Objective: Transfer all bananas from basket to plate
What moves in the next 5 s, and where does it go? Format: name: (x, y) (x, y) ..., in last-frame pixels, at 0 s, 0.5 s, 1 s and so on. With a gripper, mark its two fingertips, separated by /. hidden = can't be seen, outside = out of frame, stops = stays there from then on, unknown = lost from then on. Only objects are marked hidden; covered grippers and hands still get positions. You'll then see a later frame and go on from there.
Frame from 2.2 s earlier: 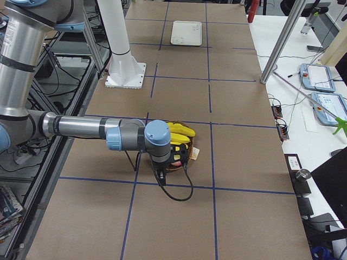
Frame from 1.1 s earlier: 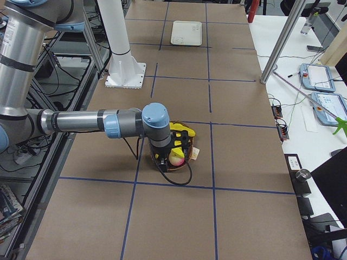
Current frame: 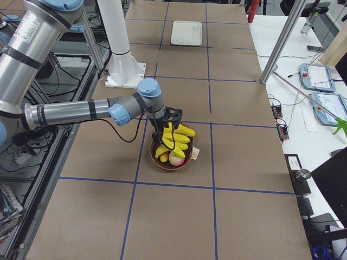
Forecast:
yellow banana: (171, 147) (171, 147) (171, 147) (172, 147) (173, 146) (174, 129) (176, 113) (180, 91) (181, 79) (179, 70) (177, 61)
robot's left gripper: outside outside outside outside outside outside outside/(182, 0) outside/(191, 1) (197, 3)/(193, 7) (197, 19)/(196, 22) (193, 33)/(194, 35)
robot's right gripper: (167, 129)/(161, 143) (167, 130)/(159, 143) (166, 133)/(158, 145) (164, 137)/(156, 148) (162, 141)/(158, 146) (163, 132)/(160, 137) (164, 109)/(161, 114) (169, 87)/(167, 92) (168, 73)/(167, 79) (166, 63)/(166, 69) (165, 55)/(165, 60)

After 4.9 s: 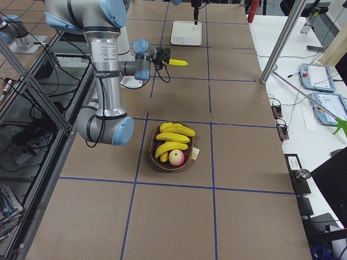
yellow banana: (177, 62) (179, 56) (180, 51) (180, 51) (180, 51) (182, 50) (185, 47) (188, 44) (189, 37) (191, 29) (191, 24)
robot's left gripper: (194, 30)/(195, 32) (189, 39)/(191, 40) (183, 48)/(185, 49) (181, 52)/(183, 53) (182, 53)/(183, 54) (181, 53)/(182, 54) (182, 52)/(183, 53) (191, 46)/(193, 47) (197, 37)/(198, 39) (197, 27)/(198, 29) (195, 22)/(197, 24)
robot's right gripper: (165, 56)/(165, 62) (168, 52)/(167, 57) (169, 49)/(168, 55) (169, 49)/(168, 54) (169, 49)/(168, 54) (170, 49)/(169, 54) (171, 44)/(170, 57) (170, 47)/(169, 60) (177, 58)/(174, 70) (178, 76)/(176, 88) (178, 92)/(179, 104)

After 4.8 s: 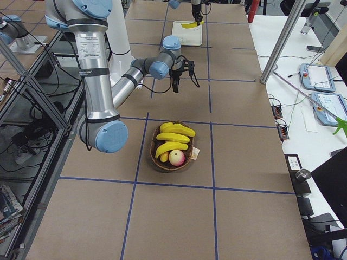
robot's left gripper: (196, 24)/(198, 26) (194, 20)/(195, 22) stops
robot's right gripper: (178, 85)/(178, 97) (178, 96)/(179, 109) (178, 98)/(179, 110) (178, 98)/(179, 110) (177, 101)/(178, 113) (172, 116)/(174, 129) (169, 121)/(171, 133) (170, 120)/(171, 131) (169, 124)/(170, 133) stops

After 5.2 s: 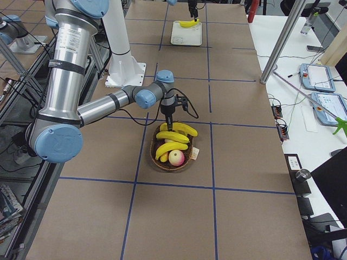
yellow banana: (184, 128) (187, 114) (190, 101) (191, 87) (187, 75) (182, 63) (179, 57) (176, 56) (176, 56) (177, 55) (181, 52)
robot's left gripper: (192, 19)/(195, 23) (192, 19)/(196, 23) (195, 19)/(198, 23) (197, 25)/(201, 27) (192, 36)/(197, 36) (187, 41)/(192, 40) (182, 48)/(186, 47) (177, 54)/(182, 54) (177, 58)/(182, 58) stops
robot's right gripper: (170, 126)/(170, 130) (171, 117)/(172, 121) (176, 100)/(176, 105) (178, 81)/(179, 86) (176, 67)/(175, 73) (170, 57)/(170, 63) (164, 52)/(164, 58) (164, 52)/(164, 58) (164, 52)/(164, 58) (164, 52)/(164, 57) (166, 47)/(165, 59)

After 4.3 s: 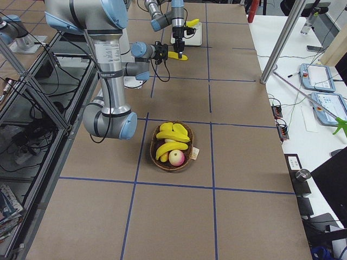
yellow banana: (176, 56) (180, 53) (183, 50) (186, 46) (187, 35) (187, 25) (188, 19) (189, 21) (190, 24) stops
robot's left gripper: (178, 59)/(181, 59) (178, 59)/(180, 58) (183, 57)/(185, 57) (192, 49)/(194, 50) (191, 36)/(194, 38) (191, 26)/(193, 29) (193, 19)/(195, 21) (195, 22)/(198, 23) (196, 24)/(199, 25) (196, 25)/(199, 26) (197, 22)/(202, 24)
robot's right gripper: (164, 52)/(164, 58) (165, 48)/(165, 57) (166, 48)/(166, 61) (167, 52)/(166, 65) (175, 62)/(172, 74) (179, 74)/(179, 85) (179, 84)/(181, 95) stops

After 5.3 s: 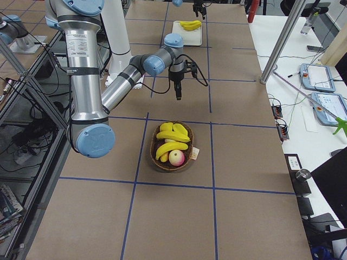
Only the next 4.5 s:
yellow banana: (173, 136) (173, 136) (173, 136) (173, 136) (173, 136) (173, 136) (174, 135) (176, 126) (178, 116) (181, 108)
robot's left gripper: (197, 18)/(203, 21) (195, 19)/(200, 22) (192, 24)/(196, 26) (191, 24)/(196, 27) (191, 25)/(195, 27) (191, 25)/(195, 27) (191, 25)/(195, 27) (191, 25)/(195, 27) (192, 27)/(196, 29) (192, 29)/(196, 31)
robot's right gripper: (177, 88)/(179, 100) (173, 96)/(174, 107) (170, 110)/(171, 122) (168, 123)/(168, 135) (165, 130)/(164, 142) (163, 133)/(163, 143) (164, 136)/(163, 140) (165, 127)/(165, 131) (167, 115)/(167, 121) (170, 108)/(169, 114)

